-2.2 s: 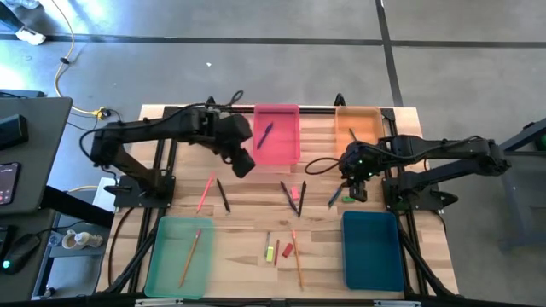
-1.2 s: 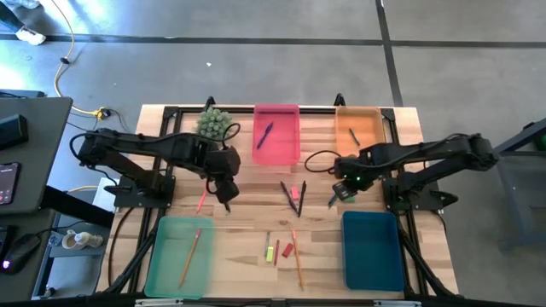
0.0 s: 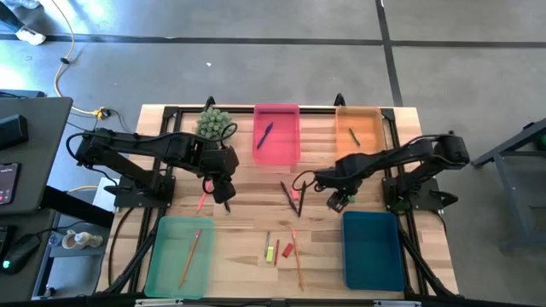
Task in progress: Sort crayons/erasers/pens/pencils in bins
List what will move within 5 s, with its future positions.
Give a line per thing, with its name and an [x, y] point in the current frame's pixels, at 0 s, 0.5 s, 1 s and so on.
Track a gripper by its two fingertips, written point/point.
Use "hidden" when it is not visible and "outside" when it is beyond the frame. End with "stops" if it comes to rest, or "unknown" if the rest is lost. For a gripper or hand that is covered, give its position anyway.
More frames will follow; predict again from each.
robot's right gripper: [341, 201]/[348, 192] [342, 204]/[348, 194] [346, 205]/[352, 196] [347, 204]/[352, 196] [349, 199]/[351, 195] [349, 199]/[351, 195] [348, 198]/[351, 194] [349, 196]/[349, 195] [344, 192]/[345, 191] [346, 204]/[347, 203] [362, 233]/[363, 232]

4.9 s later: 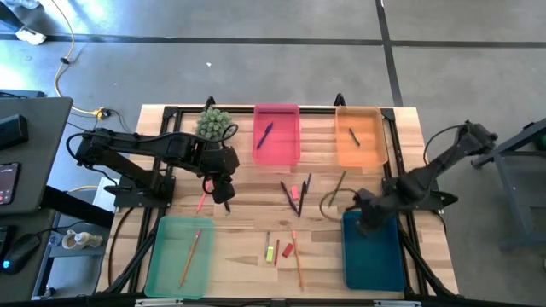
robot's left gripper: [229, 174]/[231, 179] [229, 174]/[231, 180] [227, 175]/[231, 180] [218, 175]/[229, 182] [219, 183]/[229, 188] [220, 190]/[231, 190] [219, 198]/[230, 197] [222, 204]/[232, 202] [223, 204]/[231, 203] [229, 203]/[231, 203] [235, 203]/[236, 203]
robot's right gripper: [361, 229]/[362, 228] [360, 242]/[361, 241] [356, 247]/[362, 241] [346, 235]/[352, 230] [331, 198]/[337, 195] [329, 171]/[334, 165] [331, 163]/[335, 155] stops

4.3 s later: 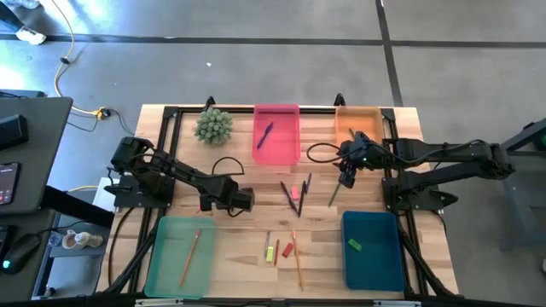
black pen: hidden hidden hidden [261, 169] [265, 143] [268, 135] [269, 137] stops
robot's left gripper: [228, 203]/[231, 202] [231, 203]/[233, 203] [241, 202]/[242, 202] [259, 177]/[261, 177] [261, 142]/[262, 142] [266, 140]/[267, 141] [265, 142]/[266, 143] [264, 141]/[269, 145] [261, 138]/[265, 143] [233, 149]/[237, 154] [232, 152]/[236, 157]
robot's right gripper: [333, 163]/[336, 155] [333, 163]/[336, 155] [332, 163]/[335, 154] [327, 159]/[330, 151] [322, 140]/[328, 133] [323, 134]/[330, 132] [315, 153]/[322, 152] [311, 166]/[318, 165] [310, 165]/[318, 163] [307, 179]/[315, 179] [305, 174]/[313, 175]

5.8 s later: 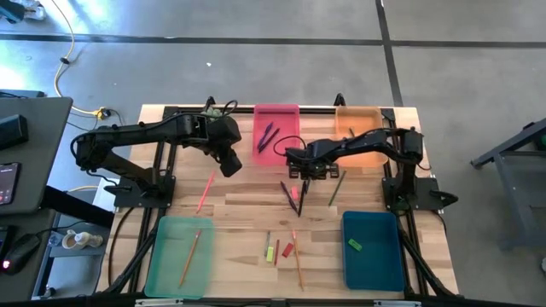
purple crayon: [308, 182] [313, 184] [318, 185] [336, 165] [354, 145] [359, 136] [357, 137] [351, 141] [340, 143] hidden hidden
robot's left gripper: [232, 152]/[235, 158] [229, 153]/[233, 158] [229, 153]/[233, 158] [231, 152]/[235, 157] [231, 152]/[235, 157] [224, 163]/[229, 166] [217, 172]/[223, 174] [216, 177]/[222, 179] [210, 182]/[217, 183] [202, 183]/[212, 186] [200, 193]/[208, 194]
robot's right gripper: [308, 179]/[313, 179] [315, 179]/[315, 179] [316, 179]/[317, 179] [328, 150]/[328, 150] [354, 125]/[355, 125] [355, 128]/[355, 128] [354, 132]/[355, 132] [355, 134]/[357, 133] stops

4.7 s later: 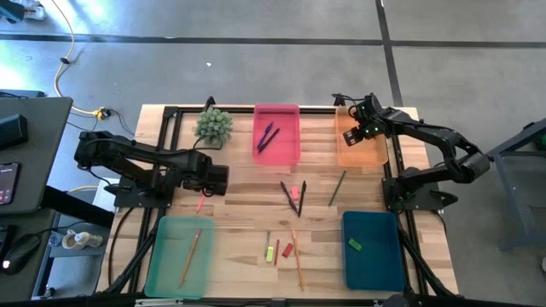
pink pencil: [206, 193] [206, 193] [206, 193] [206, 192] [206, 192] [208, 190] [208, 187] [201, 193] [186, 212] [175, 228] [176, 235]
robot's left gripper: [198, 188]/[207, 190] [196, 195]/[204, 197] [198, 199]/[205, 200] [202, 198]/[203, 198] [203, 198]/[203, 198] [204, 198]/[205, 198] [207, 196]/[208, 196] [198, 190]/[199, 191] [182, 214]/[183, 215] [170, 239]/[170, 239] [172, 250]/[172, 250]
robot's right gripper: [352, 136]/[357, 133] [351, 136]/[357, 133] [351, 135]/[357, 133] [349, 121]/[355, 118] [337, 126]/[342, 123] [329, 137]/[334, 134] [328, 138]/[333, 135] [328, 138]/[333, 135] [329, 136]/[334, 133] [331, 129]/[336, 125] [325, 116]/[331, 113]

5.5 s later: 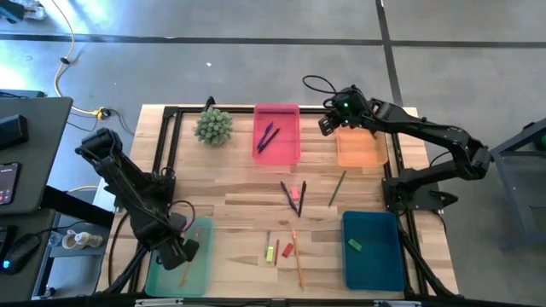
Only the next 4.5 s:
pink pencil: [177, 241] [189, 247] stops
robot's left gripper: [174, 248]/[175, 248] [175, 249]/[181, 252] [189, 233]/[195, 235] [208, 190]/[213, 191] [211, 167]/[216, 170] [211, 156]/[216, 159] stops
robot's right gripper: [325, 116]/[330, 112] [324, 116]/[330, 112] [321, 119]/[326, 115] [311, 126]/[316, 122] [301, 126]/[305, 121] [289, 160]/[295, 156] [287, 192]/[292, 188] [289, 206]/[294, 202] [291, 209]/[296, 205] [294, 205]/[295, 204]

